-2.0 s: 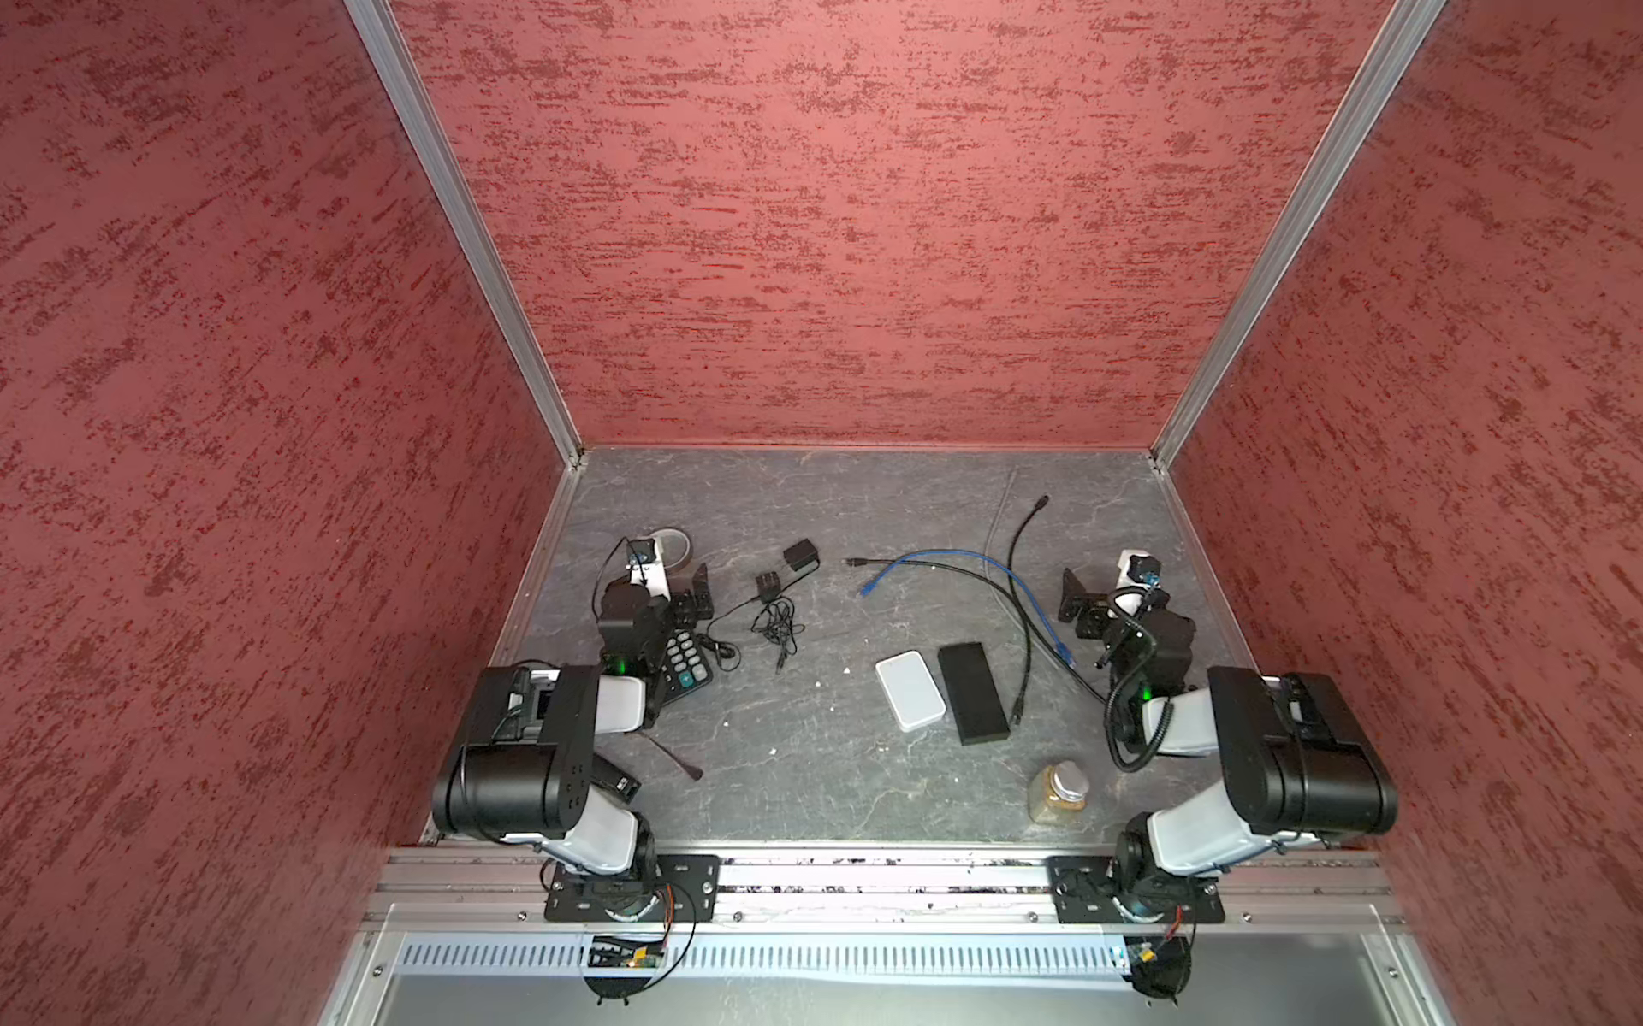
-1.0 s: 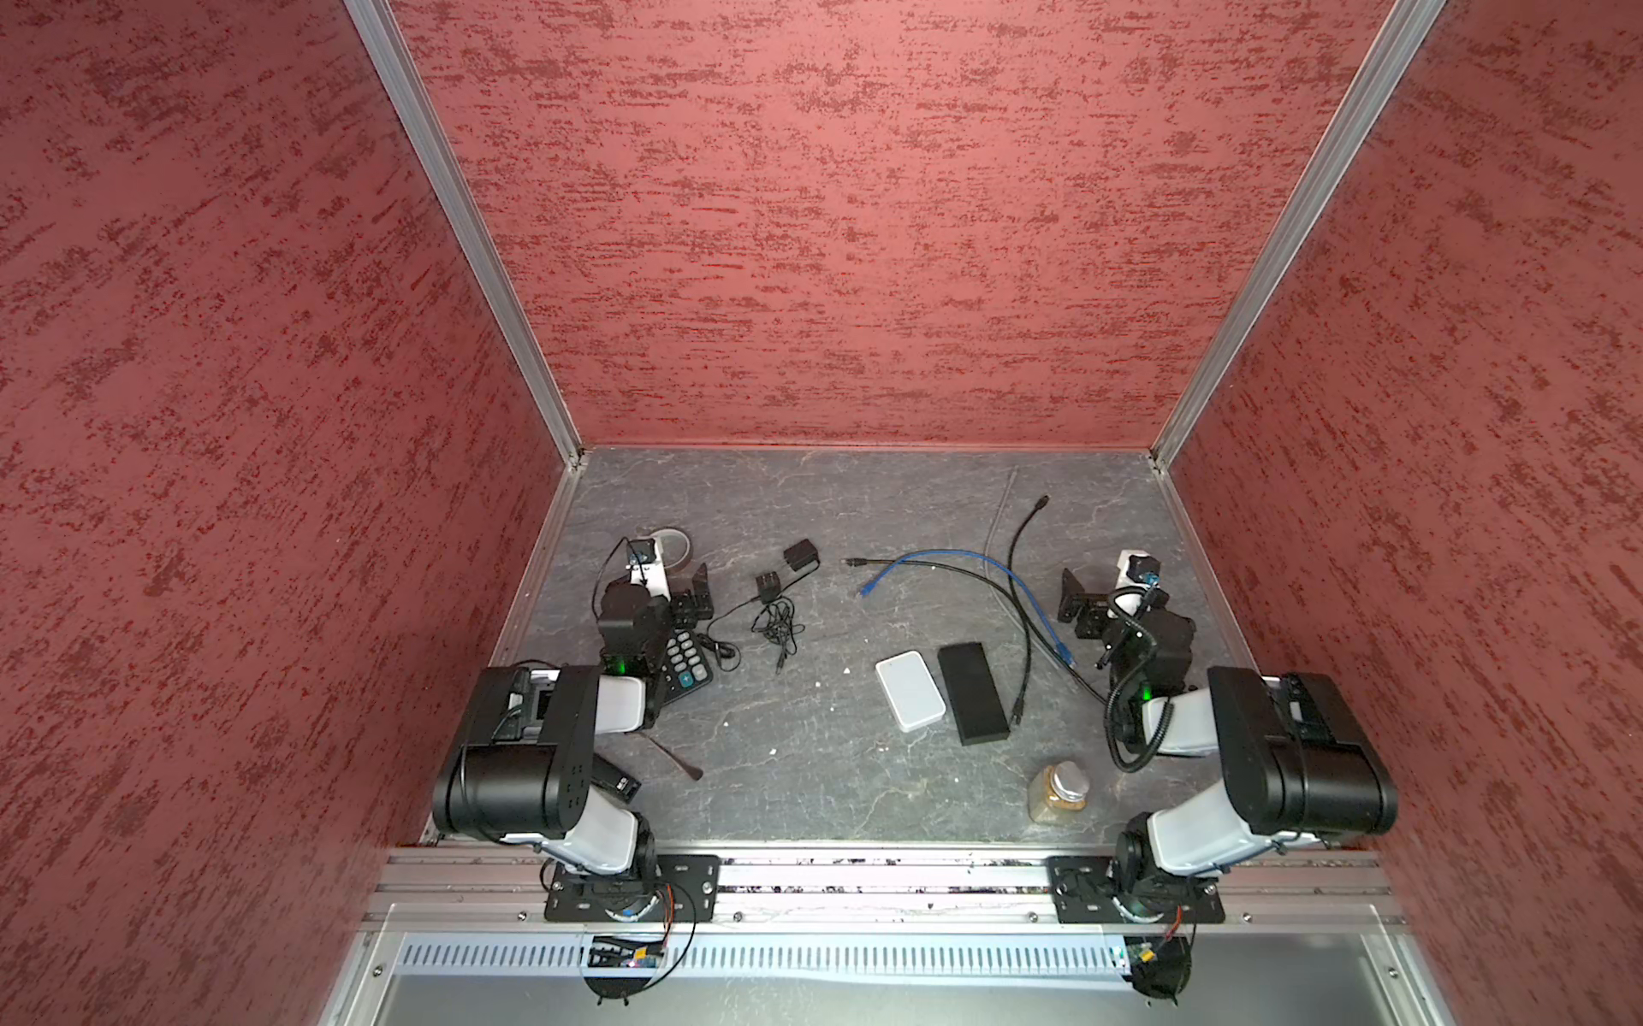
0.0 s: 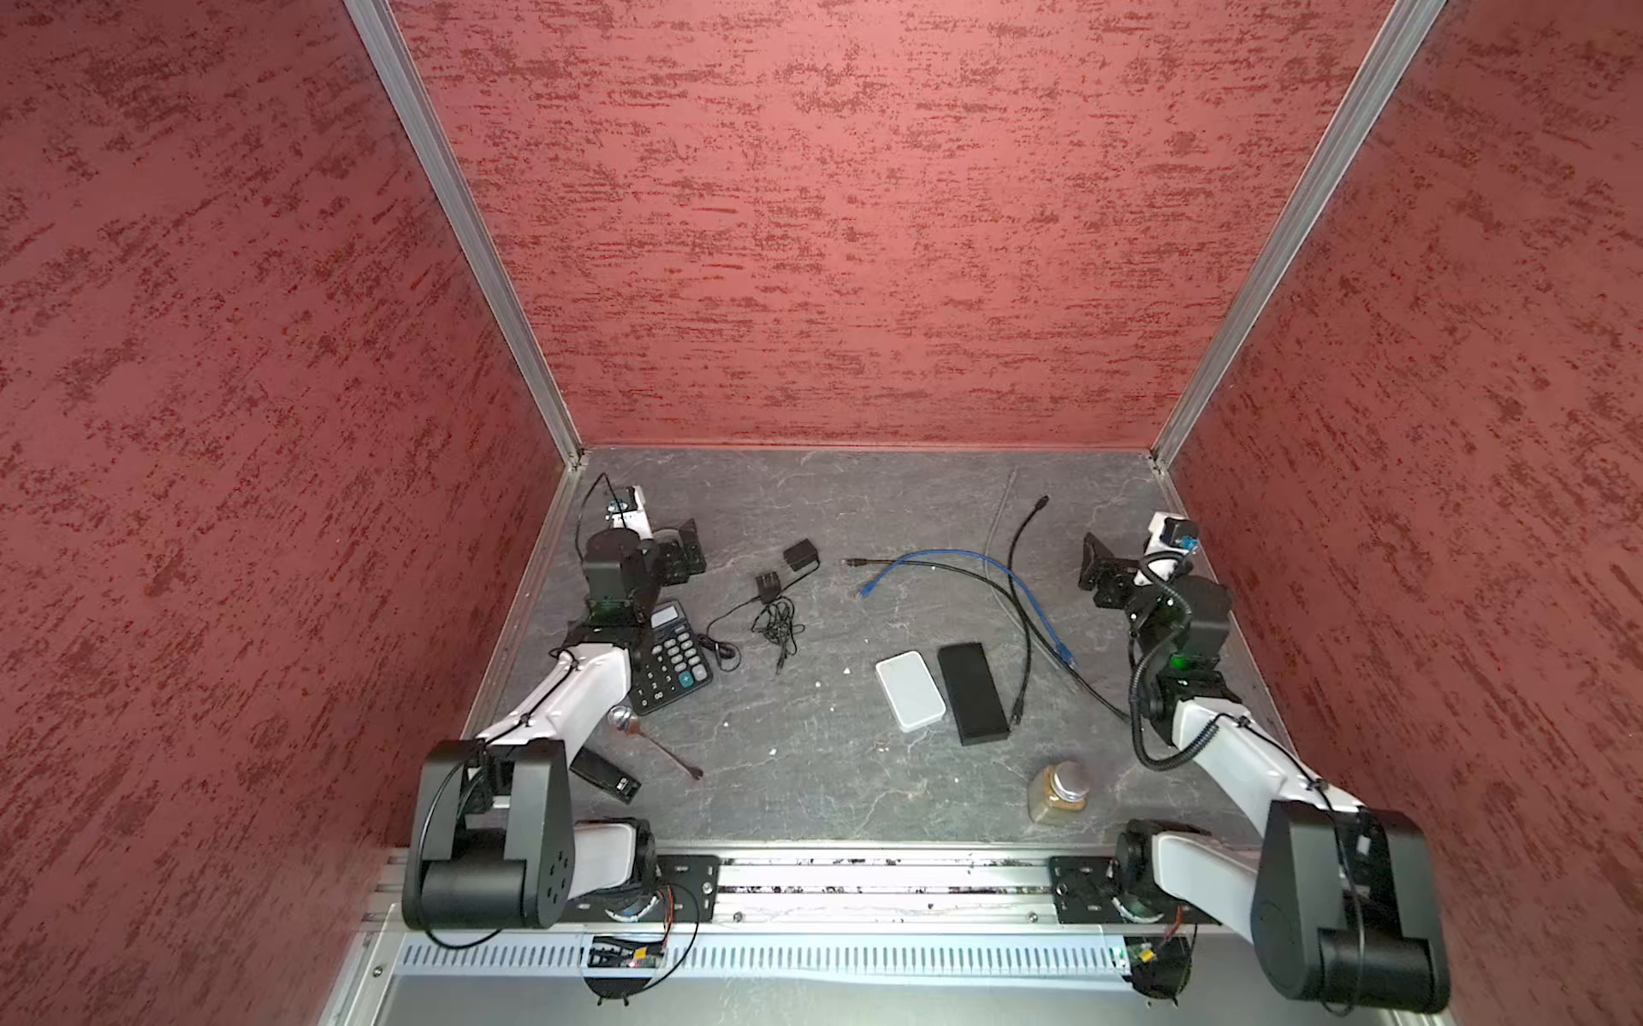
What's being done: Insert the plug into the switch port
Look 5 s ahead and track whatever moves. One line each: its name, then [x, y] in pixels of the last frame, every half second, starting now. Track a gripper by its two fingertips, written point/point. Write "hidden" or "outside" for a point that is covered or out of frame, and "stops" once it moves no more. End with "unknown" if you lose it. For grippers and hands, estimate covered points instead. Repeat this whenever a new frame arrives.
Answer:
robot's left gripper: [631, 533]/[693, 524] [700, 580]/[762, 572] [727, 622]/[789, 615] [732, 638]/[794, 629] [739, 641]/[792, 630] [767, 649]/[798, 644] [777, 632]/[800, 628] [730, 627]/[753, 620] [706, 651]/[726, 642] [714, 655]/[725, 650] [731, 647]/[736, 645]
robot's right gripper: [1089, 535]/[1144, 542] [1063, 557]/[1117, 571] [1012, 579]/[1064, 591] [942, 595]/[991, 597] [910, 602]/[955, 600] [905, 607]/[949, 605] [906, 610]/[948, 609] stops

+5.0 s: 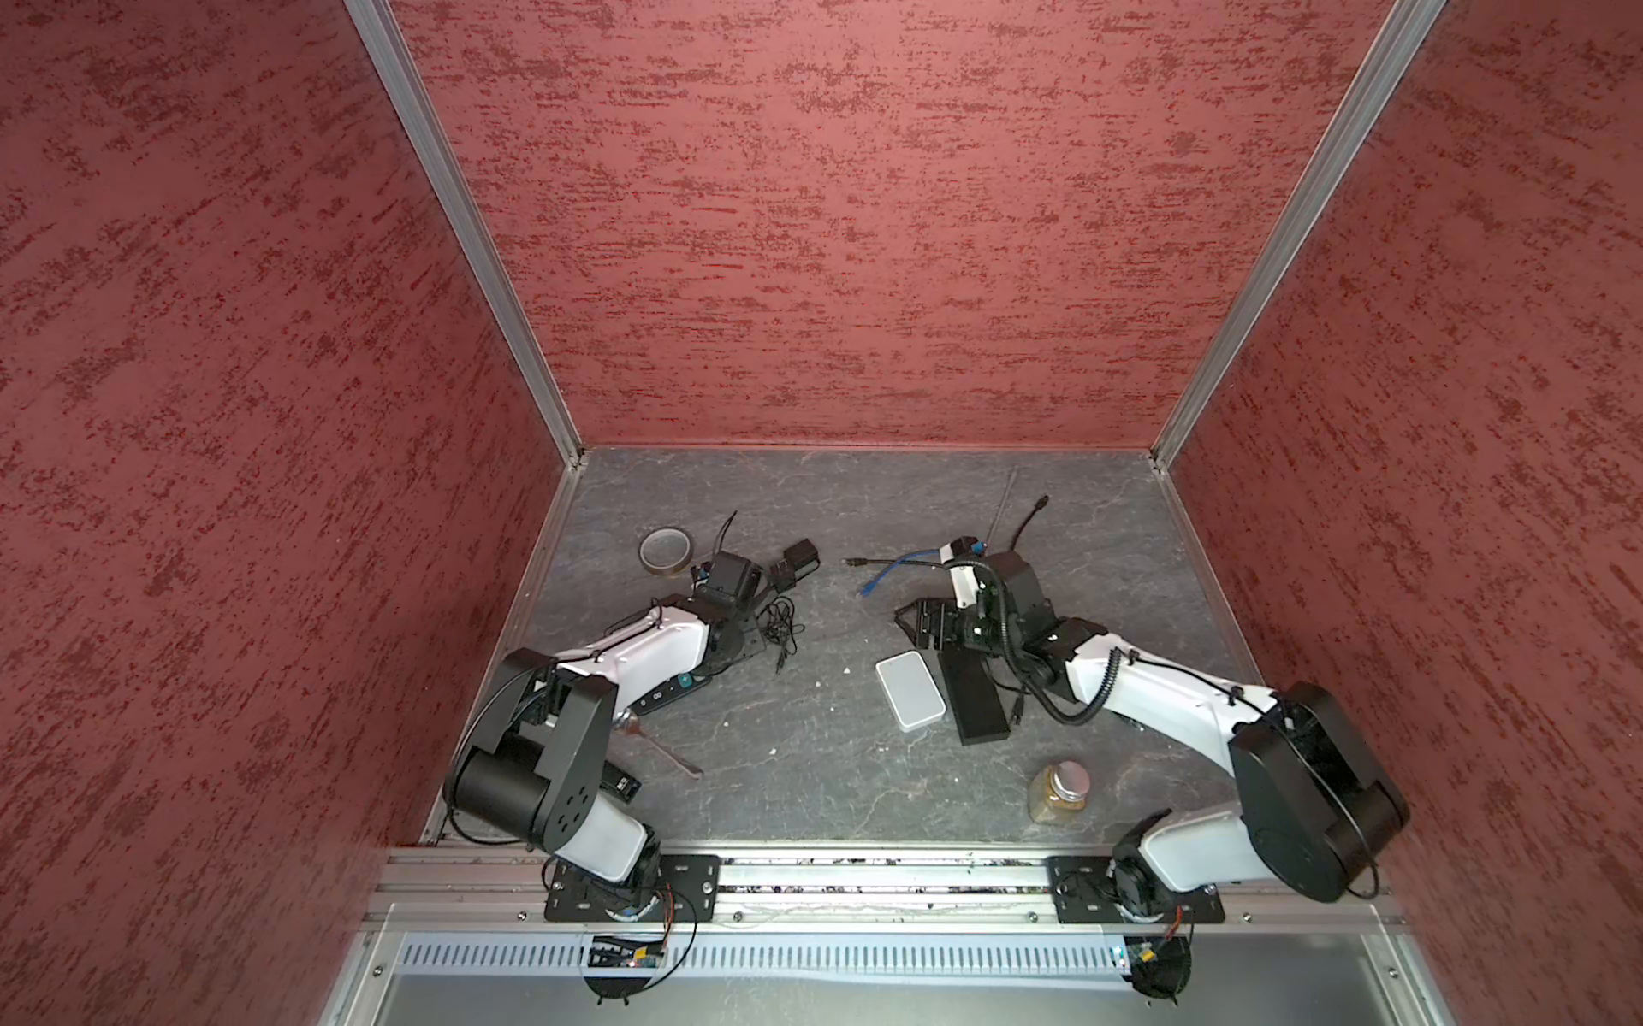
black power adapter: [801, 557] [801, 557] [801, 557] [801, 557] [801, 557] [801, 557] [801, 557] [803, 558] [809, 564] [815, 585] [832, 629]
small black plug with bundled cord: [775, 616] [778, 616] [791, 623] [796, 626] [798, 626] [798, 626] [798, 626] [805, 627] [833, 634] [850, 648] [863, 696]
robot's left gripper: [731, 647]/[736, 645] [737, 623]/[742, 621] [779, 587]/[783, 585] [813, 586]/[817, 584] [831, 590]/[835, 587] [835, 593]/[838, 590] [836, 598]/[839, 595] [797, 591]/[817, 579] [810, 599]/[839, 600] [785, 580]/[815, 582] [785, 590]/[815, 596]
robot's right gripper: [896, 617]/[937, 615] [881, 618]/[916, 616] [853, 616]/[882, 611] [854, 603]/[877, 601] [854, 598]/[871, 599] [852, 598]/[865, 599] [849, 594]/[850, 594] [866, 598]/[866, 598] [864, 624]/[864, 623] [854, 569]/[855, 568] [852, 609]/[852, 608]

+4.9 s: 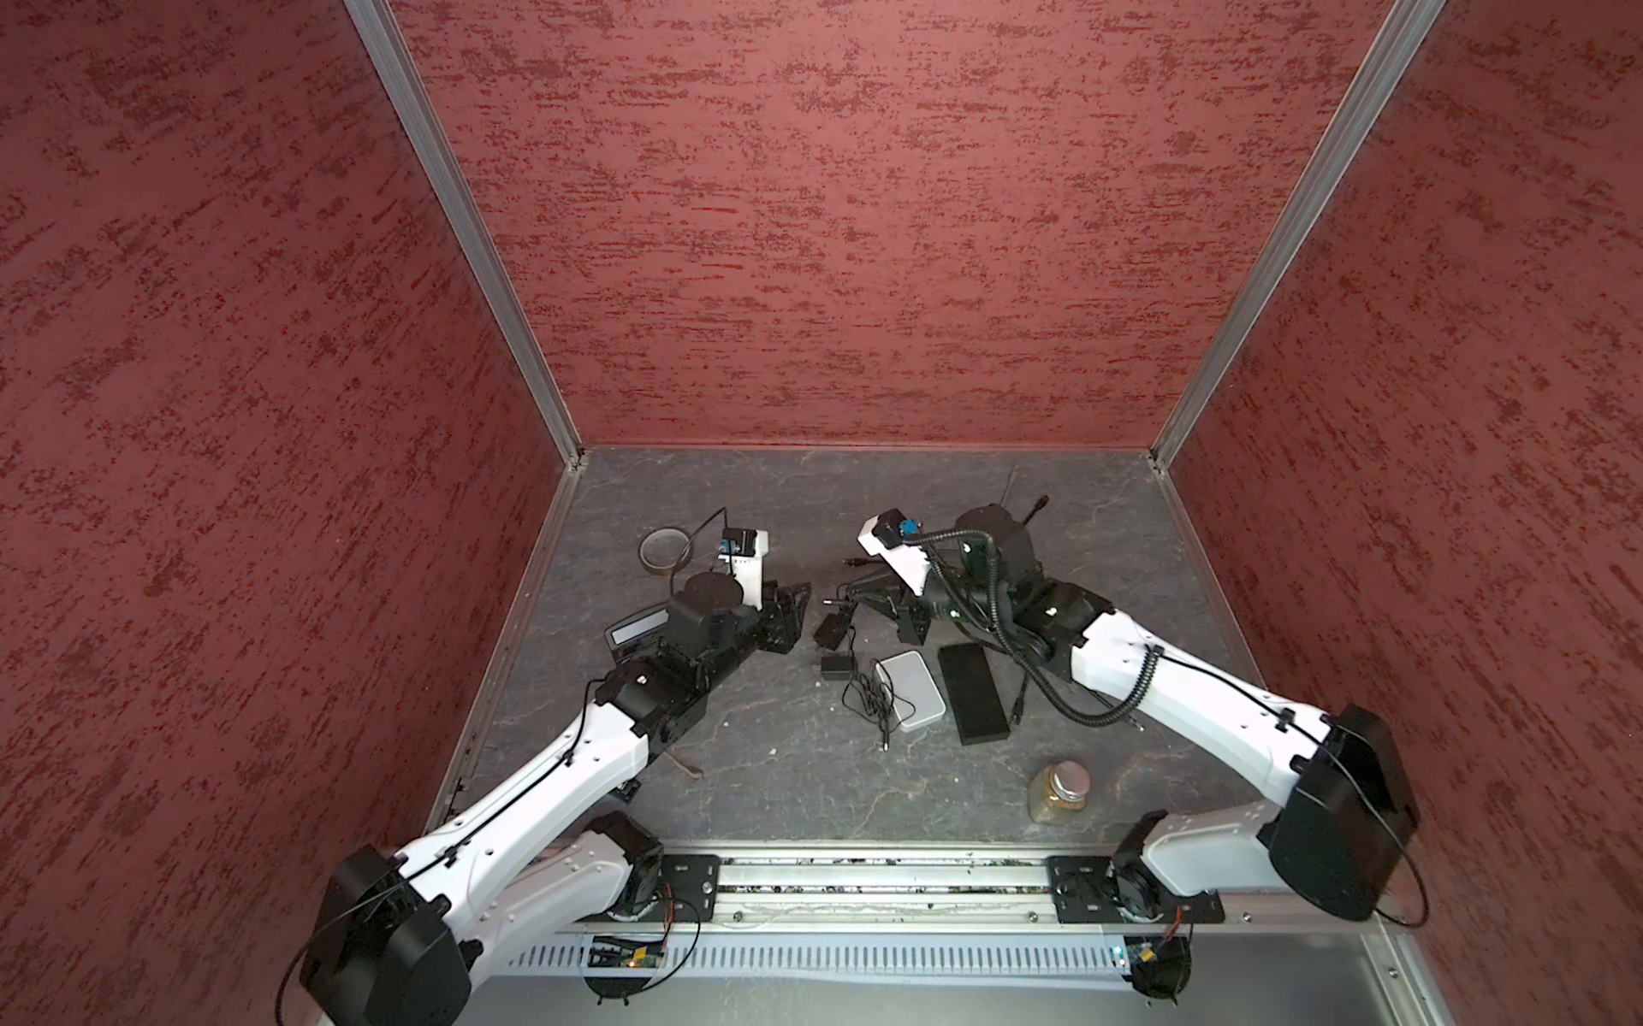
robot's left gripper: [778, 584]/[809, 588] [813, 603]/[839, 615] [839, 641]/[856, 659] [836, 627]/[852, 643] [856, 639]/[862, 646] [861, 629]/[863, 631] [855, 615]/[856, 616] stops
robot's right gripper: [849, 591]/[849, 591] [861, 641]/[861, 640] [862, 643]/[863, 642] [862, 643]/[863, 643] [862, 646]/[862, 646] [861, 645]/[862, 643] [866, 644]/[875, 634] [862, 627]/[878, 613] [858, 624]/[870, 616] stops

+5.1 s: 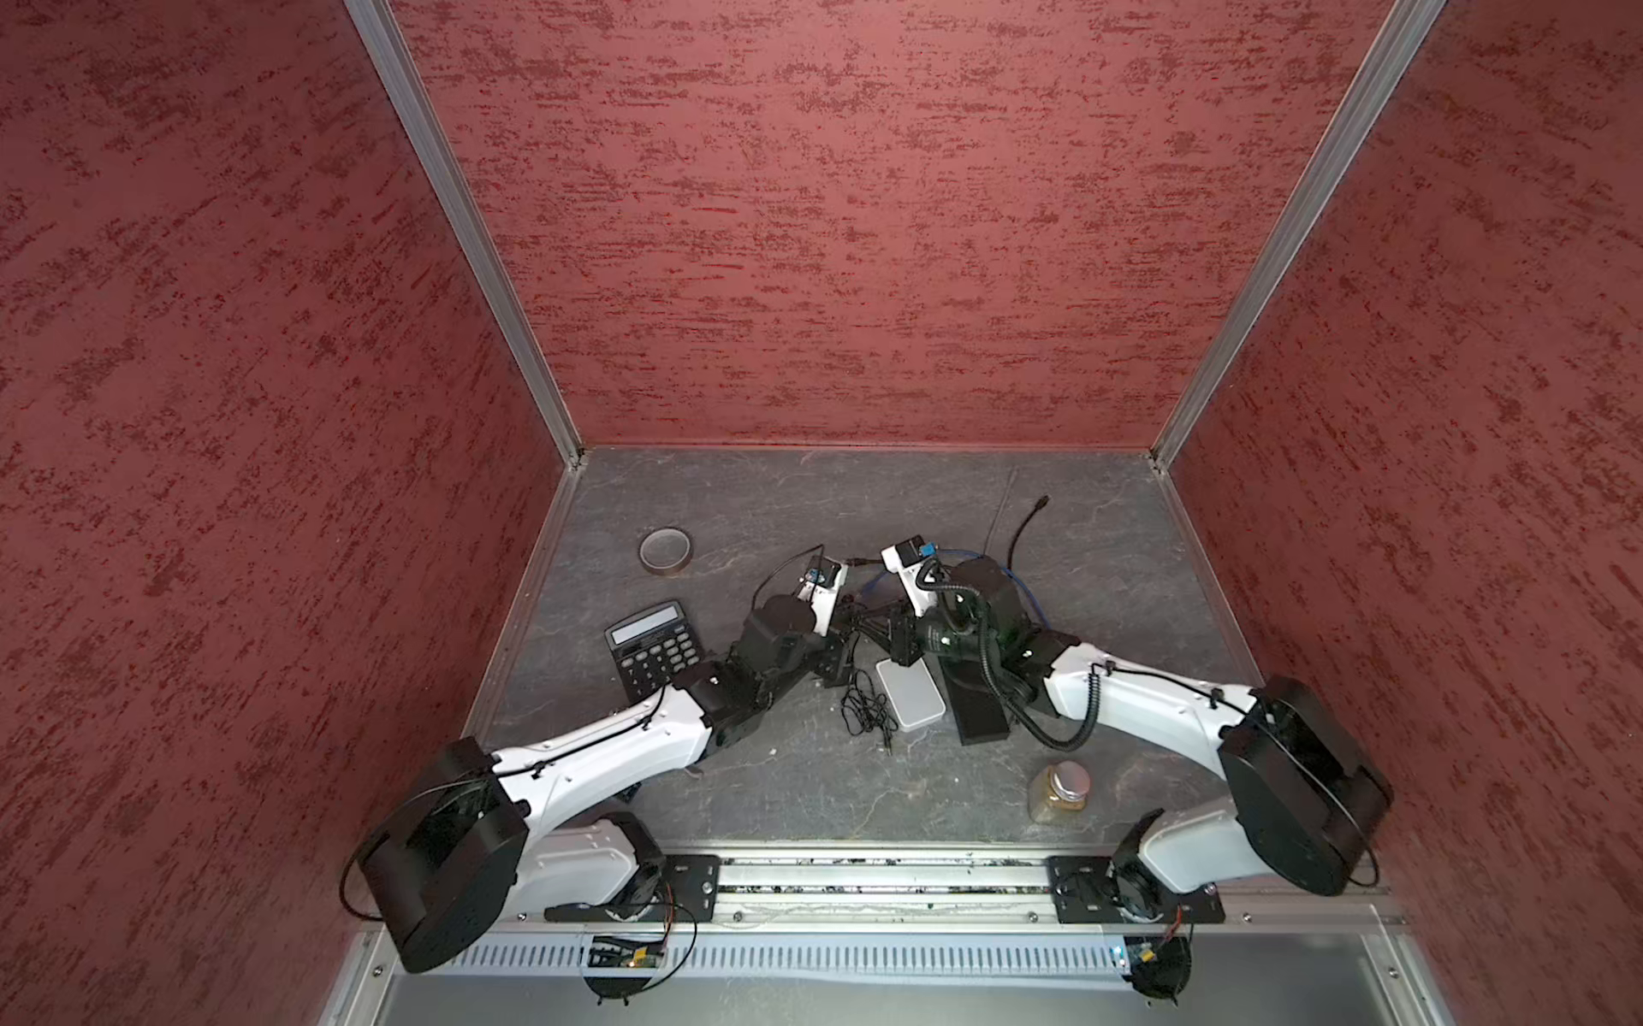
robot's left gripper: [843, 609]/[845, 610] [831, 598]/[832, 599] [827, 594]/[828, 595] [788, 566]/[843, 589] [821, 632]/[876, 654] [861, 658]/[913, 669] [892, 693]/[941, 699] [875, 695]/[924, 694] [889, 686]/[939, 685] [885, 681]/[934, 680] [866, 687]/[929, 687]
robot's right gripper: [853, 619]/[857, 616] [848, 606]/[850, 604] [845, 600]/[847, 599] [853, 592]/[855, 591] [880, 582]/[883, 581] [901, 569]/[903, 568] [912, 568]/[915, 568] stops

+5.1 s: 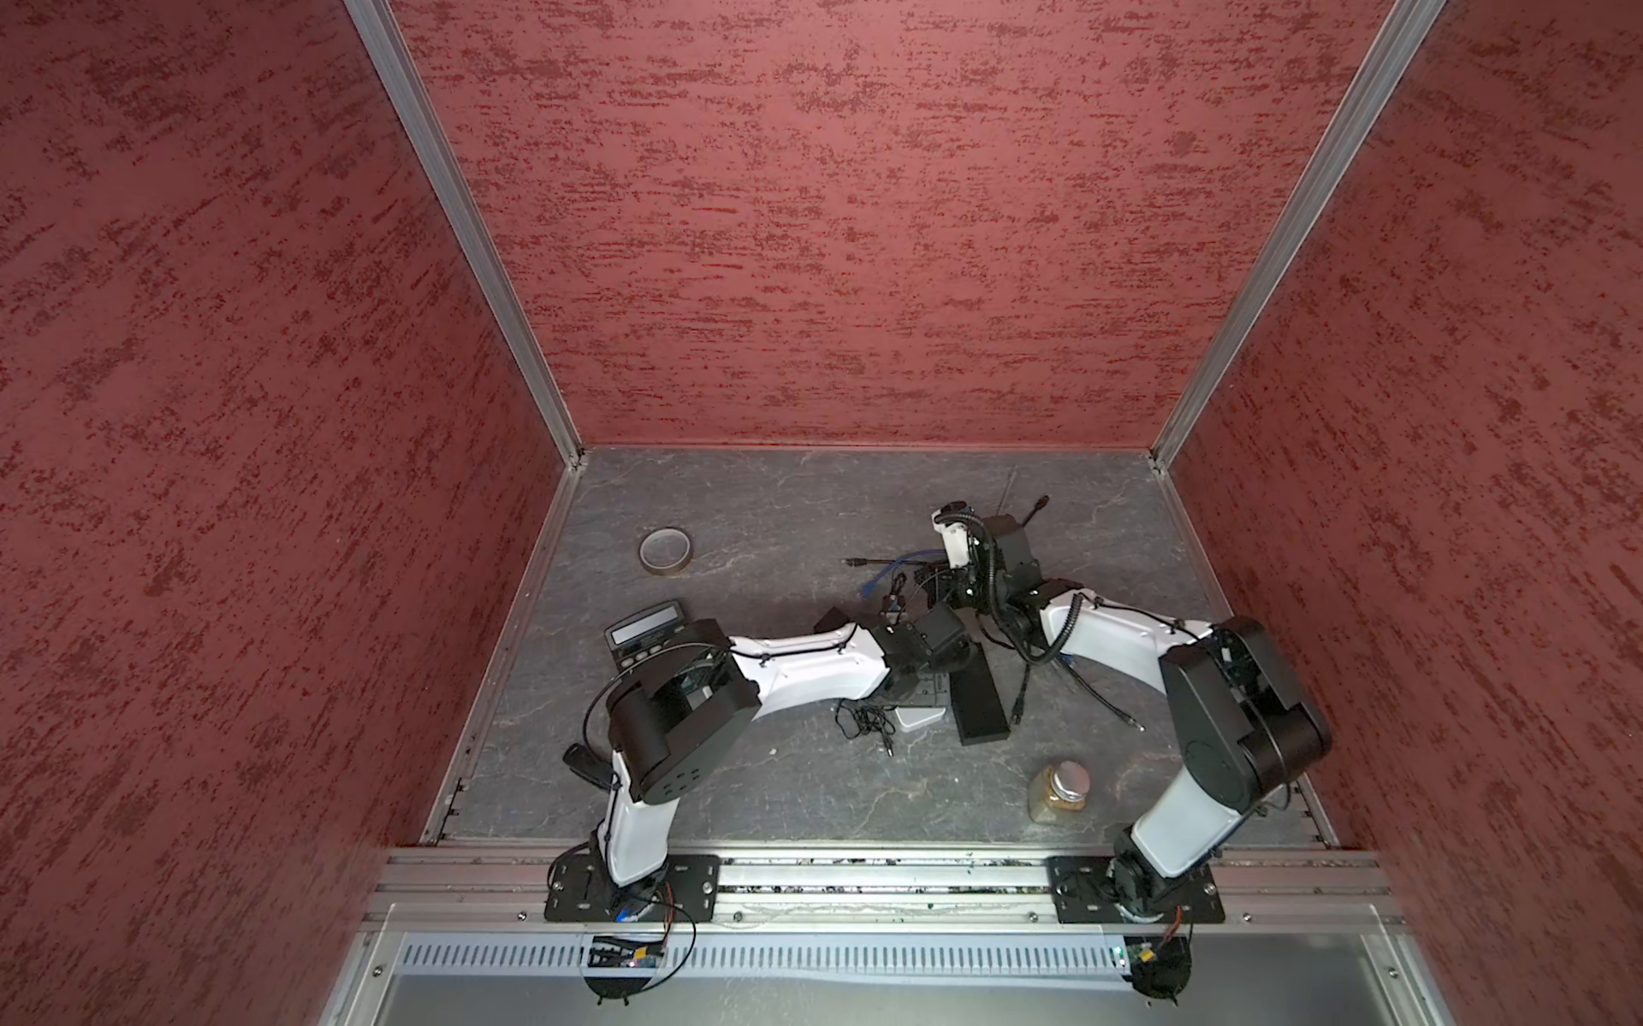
white network switch: [909, 690] [908, 689] [905, 687] [899, 688] [899, 690] [891, 678] [863, 646] [857, 649] [870, 658] stops
robot's left gripper: [867, 687]/[930, 687] [873, 686]/[935, 684] [872, 683]/[924, 691] [871, 681]/[916, 698] [871, 682]/[913, 701] [889, 656]/[929, 683] [836, 620]/[876, 650] [844, 631]/[877, 670] [854, 638]/[885, 677] [866, 628]/[898, 668] [869, 629]/[899, 669]
robot's right gripper: [920, 574]/[922, 573] [919, 574]/[921, 574] [922, 582]/[924, 582] [924, 591]/[926, 591] [924, 586]/[926, 586] [927, 582]/[930, 581] [922, 576]/[924, 576] [916, 576]/[917, 576] [918, 594]/[920, 593] [912, 605]/[914, 604] [906, 616]/[907, 616]

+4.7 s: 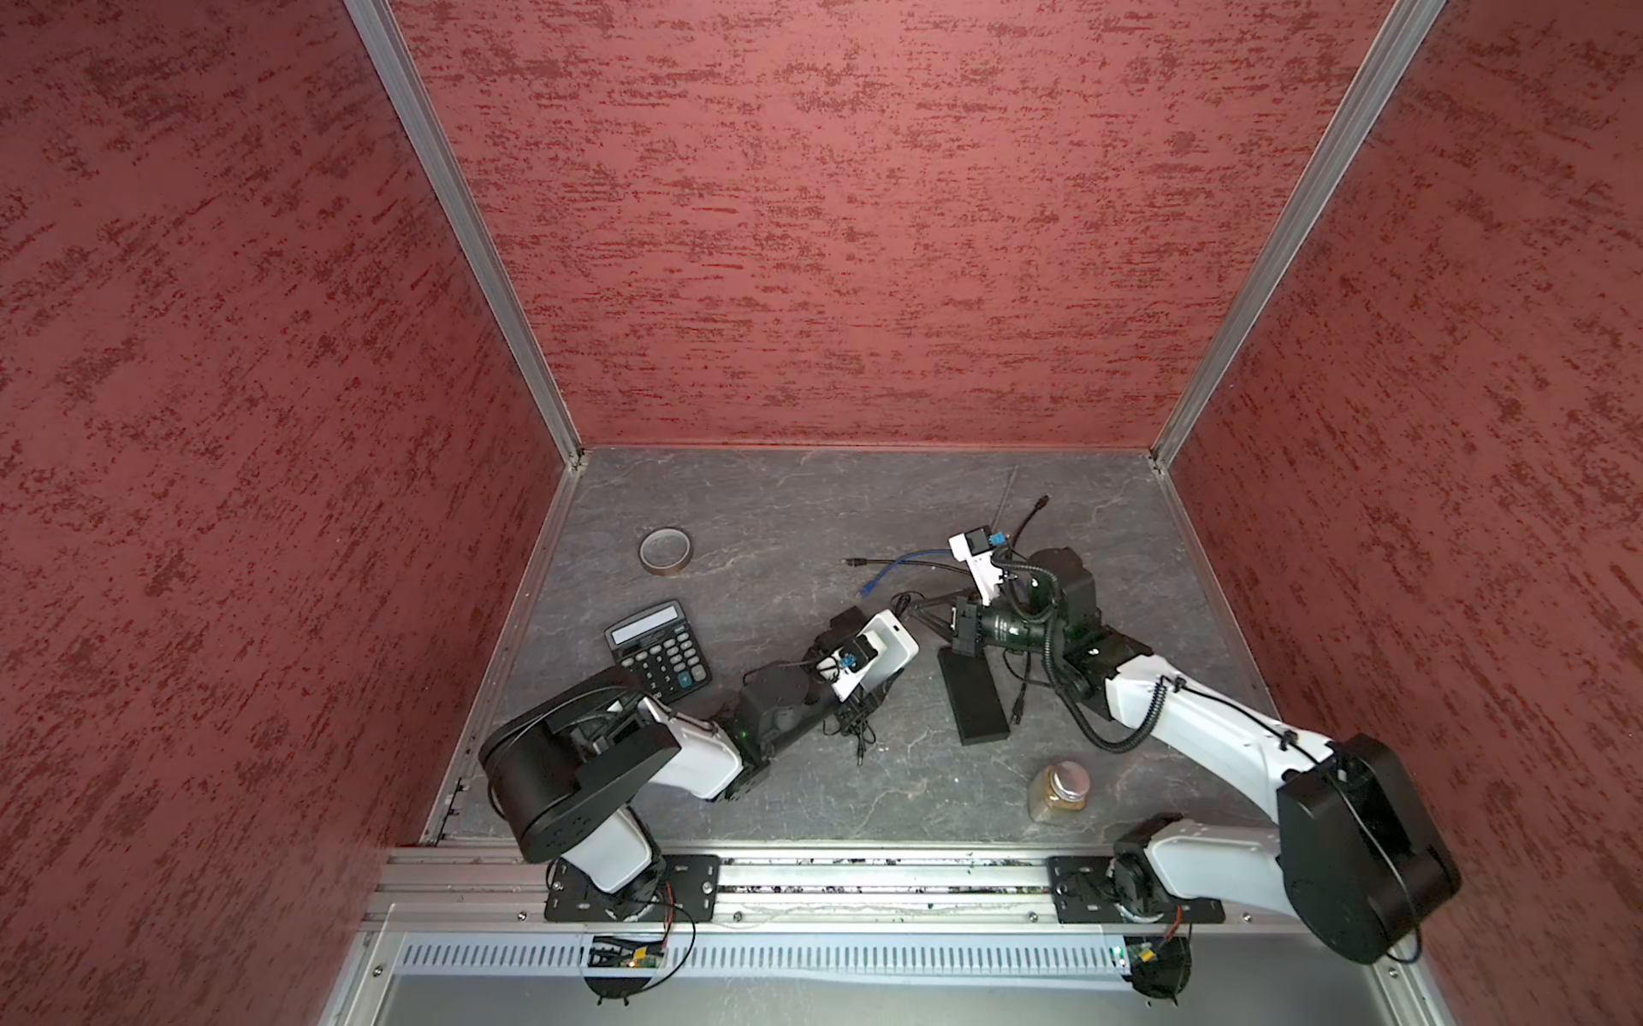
robot's right gripper: [909, 609]/[910, 608] [905, 620]/[906, 619] [901, 626]/[903, 625] [896, 624]/[898, 623] [891, 615]/[893, 614] [894, 606]/[895, 605] [889, 597]/[891, 596] [882, 604]/[887, 601] [873, 624]/[896, 612] [884, 604]/[927, 583] [922, 587]/[976, 575]

